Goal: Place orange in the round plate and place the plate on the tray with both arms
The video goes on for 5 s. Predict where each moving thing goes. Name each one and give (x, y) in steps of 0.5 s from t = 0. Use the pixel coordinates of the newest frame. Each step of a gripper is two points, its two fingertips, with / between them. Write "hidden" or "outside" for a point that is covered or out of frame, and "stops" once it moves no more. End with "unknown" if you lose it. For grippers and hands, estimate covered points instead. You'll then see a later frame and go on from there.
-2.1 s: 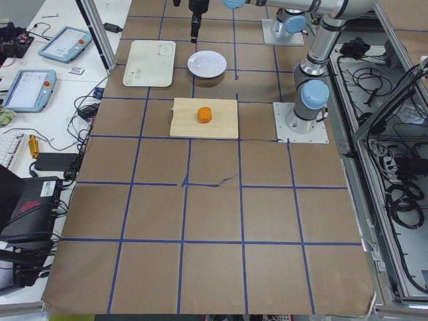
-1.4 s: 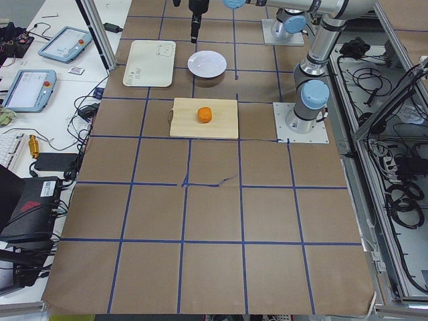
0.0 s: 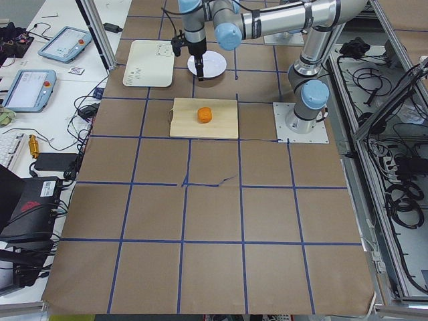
orange: (205, 115) (205, 115) (205, 115) (204, 100) (202, 80) (202, 67) (203, 64) (205, 61) stops
right gripper: (201, 80)/(201, 74) (202, 99)/(202, 91) (203, 117)/(203, 108) (202, 107)/(202, 98) (201, 87)/(201, 78) (199, 75)/(199, 66) (196, 72)/(196, 64) (194, 69)/(194, 61) (187, 69)/(187, 62) (186, 57)/(187, 50) (189, 50)/(191, 43)

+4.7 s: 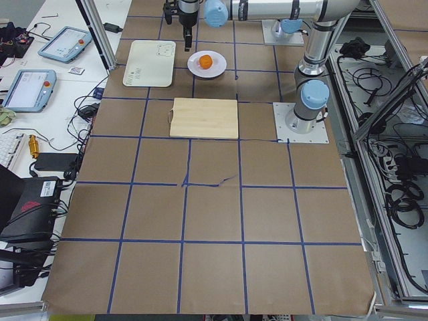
orange: (206, 62) (206, 62) (206, 62) (205, 62) (198, 64) (191, 65) (176, 63) (161, 60) (152, 58) (144, 57) (143, 57)
white round plate: (207, 64) (207, 64) (207, 64) (206, 64) (199, 62) (193, 60) (180, 56) (167, 53) (158, 51) (149, 50) (148, 52)
right gripper: (187, 51)/(188, 45) (191, 49)/(192, 42) (195, 46)/(196, 40) (199, 44)/(199, 38) stops
left gripper: outside outside outside (204, 54)/(205, 51) (199, 52)/(200, 49) (194, 50)/(195, 48) (179, 45)/(180, 42) (165, 40)/(166, 38) (157, 39)/(158, 37) (148, 38)/(150, 36) (148, 37)/(151, 36)

